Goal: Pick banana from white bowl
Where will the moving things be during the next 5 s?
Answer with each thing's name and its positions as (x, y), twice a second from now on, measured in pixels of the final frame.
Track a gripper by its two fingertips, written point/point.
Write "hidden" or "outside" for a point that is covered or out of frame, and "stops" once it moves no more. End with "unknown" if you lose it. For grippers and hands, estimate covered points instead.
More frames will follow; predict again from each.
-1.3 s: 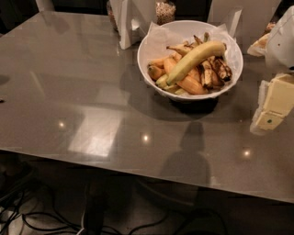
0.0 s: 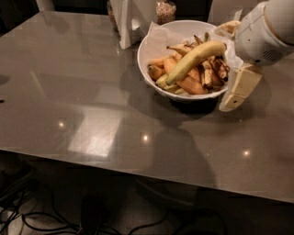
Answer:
robot gripper: (224, 109)/(215, 31) (213, 90)/(199, 15) (208, 73)/(193, 0) (211, 71)/(198, 11) (214, 70)/(202, 23) (217, 67)/(207, 32) (219, 60)/(213, 39) (217, 57)/(210, 36) (215, 57)/(206, 36) (210, 61)/(201, 40) (208, 62)/(200, 43)

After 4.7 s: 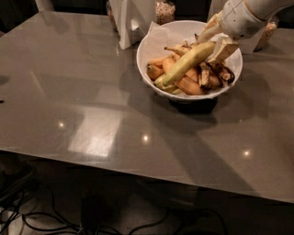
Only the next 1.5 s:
large yellow banana: (191, 60) (190, 60) (190, 60) (204, 48)
robot gripper: (209, 62)/(199, 41) (208, 62)/(201, 43) (210, 61)/(204, 43) (219, 53)/(215, 34)

